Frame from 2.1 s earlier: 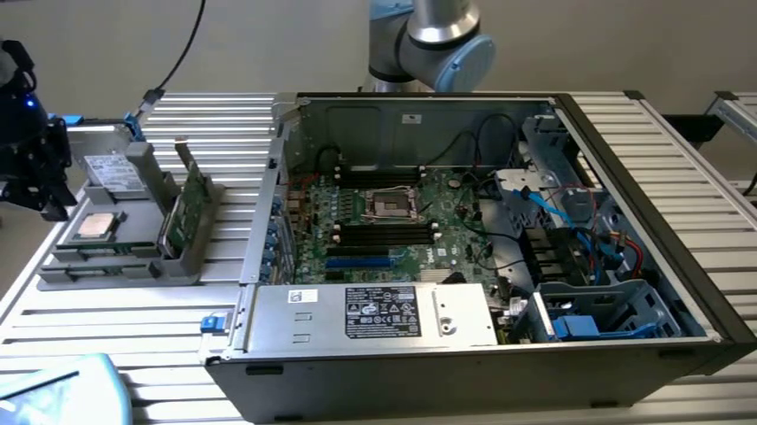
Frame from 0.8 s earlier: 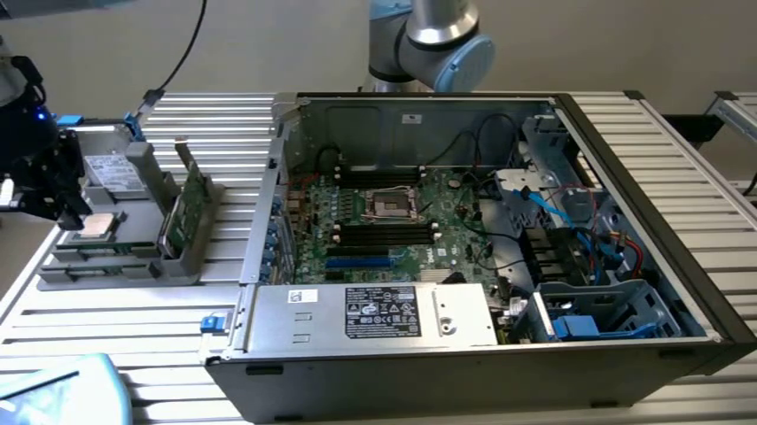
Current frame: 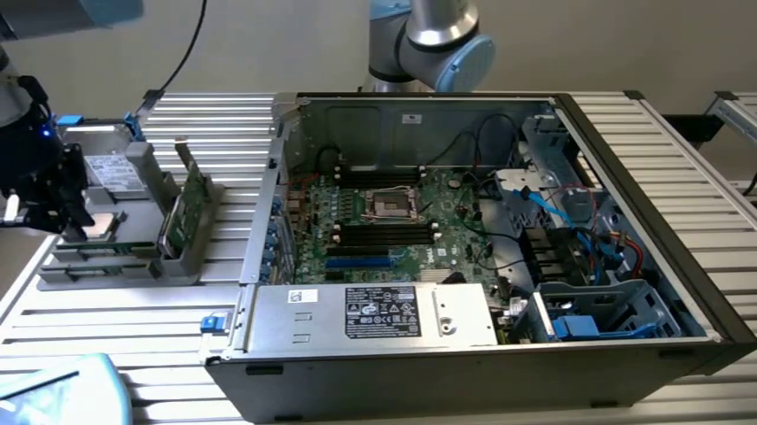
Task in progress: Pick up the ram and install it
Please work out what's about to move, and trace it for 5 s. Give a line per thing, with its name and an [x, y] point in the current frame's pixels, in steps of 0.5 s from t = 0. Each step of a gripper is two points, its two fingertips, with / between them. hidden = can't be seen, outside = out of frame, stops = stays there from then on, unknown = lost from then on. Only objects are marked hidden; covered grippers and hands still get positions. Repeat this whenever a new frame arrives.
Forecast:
gripper: [83, 224]/[76, 237] [84, 233]/[77, 246] [86, 240]/[79, 253] [89, 245]/[82, 258] [92, 248]/[86, 261] [95, 251]/[89, 265] [99, 254]/[93, 268] [102, 257]/[96, 271] [105, 260]/[99, 273] [108, 263]/[103, 276] [111, 266]/[106, 279]

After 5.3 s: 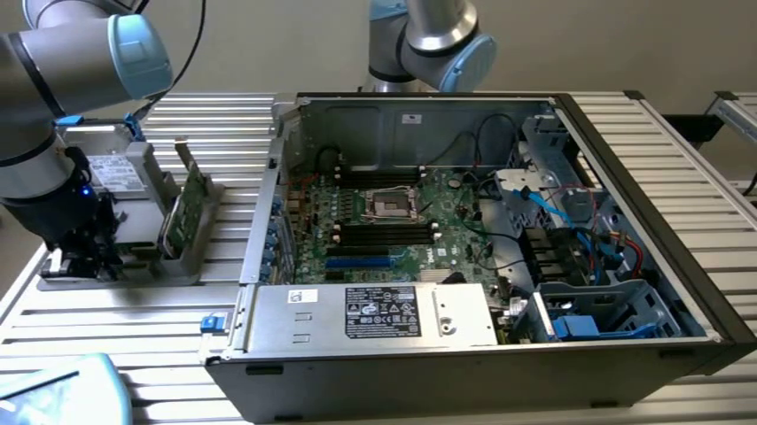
gripper: [111, 266]/[106, 279] [111, 266]/[106, 279] [111, 266]/[106, 279] [110, 270]/[108, 274] [109, 271]/[108, 273] [109, 271]/[108, 273] [109, 271]/[108, 273] [110, 271]/[109, 273] [110, 268]/[109, 270] [109, 264]/[108, 266] [107, 257]/[106, 260]

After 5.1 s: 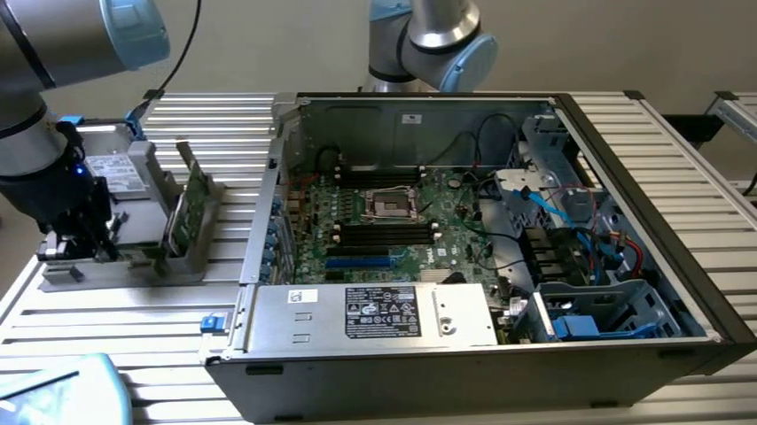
green RAM stick: [97, 257] [95, 249] [94, 240] [93, 231] [91, 222] [99, 210] [109, 199] [122, 190] [136, 180] [150, 171] [166, 161]
gripper: [107, 256]/[106, 258] [105, 249]/[104, 251] [103, 240]/[102, 242] [104, 231]/[103, 233] [107, 221]/[106, 224] [115, 211]/[114, 213] [126, 200]/[125, 203] [139, 190]/[138, 193] [154, 181]/[154, 184] [170, 171]/[169, 174] [186, 162]/[185, 164]

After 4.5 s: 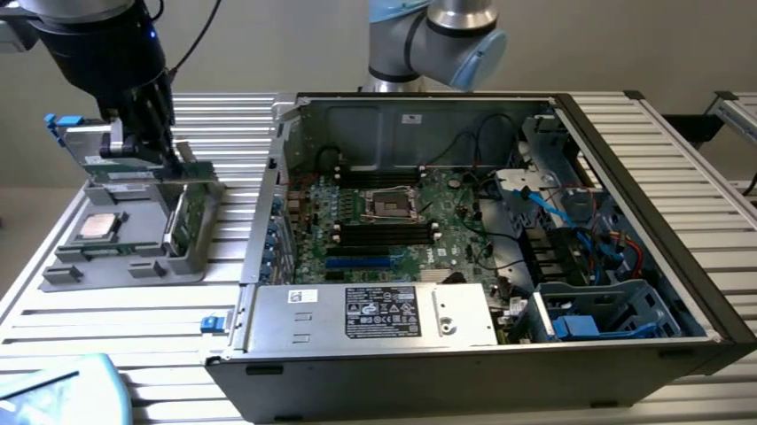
green RAM stick: [150, 171] [166, 161] [183, 153] [201, 148] [223, 147] [245, 146] [267, 146] [289, 145] [309, 145] [331, 146] [345, 150]
gripper: [170, 171]/[169, 174] [186, 162]/[185, 164] [203, 151]/[202, 154] [222, 148]/[221, 151] [243, 147]/[243, 150] [266, 146]/[265, 149] [287, 145]/[287, 148] [308, 145]/[308, 148] [330, 145]/[330, 148] [349, 146]/[349, 149] [361, 149]/[362, 152]

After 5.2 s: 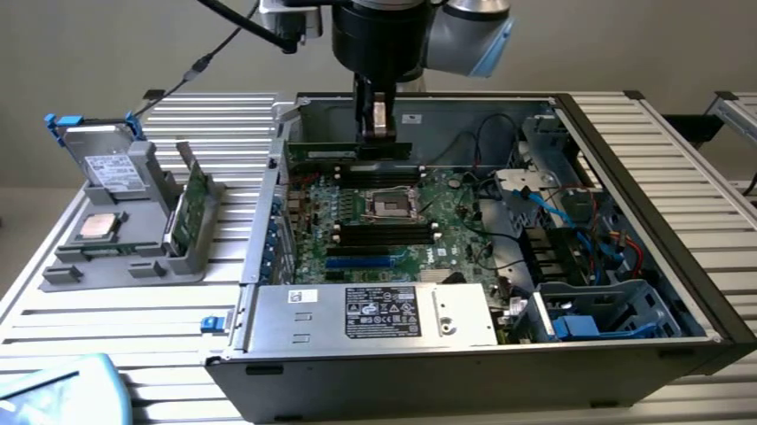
green RAM stick: [350, 151] [363, 154] [375, 157] [384, 160] [390, 162] [393, 165] [395, 167] stops
gripper: [366, 151]/[366, 153] [378, 154]/[379, 156] [390, 156]/[391, 159] [401, 159]/[401, 162] [405, 162]/[406, 164] [408, 165]/[408, 167] [410, 167]/[410, 170] stops

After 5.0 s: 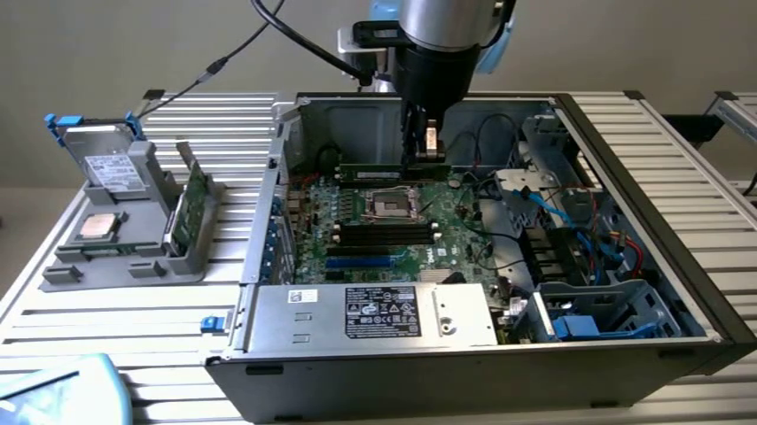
green RAM stick: [395, 172] [395, 174] [395, 177] [394, 181] [393, 187] [392, 191] [391, 196] [390, 201] [390, 206] [389, 210] [388, 215]
gripper: [409, 172]/[410, 174] [409, 172]/[410, 174] [409, 177]/[409, 179] [408, 182]/[408, 184] [407, 186]/[407, 188] [406, 190]/[406, 192] [405, 195]/[406, 197] [405, 200]/[405, 202] [404, 205]/[404, 207] [403, 209]/[404, 211] [403, 214]/[403, 216]

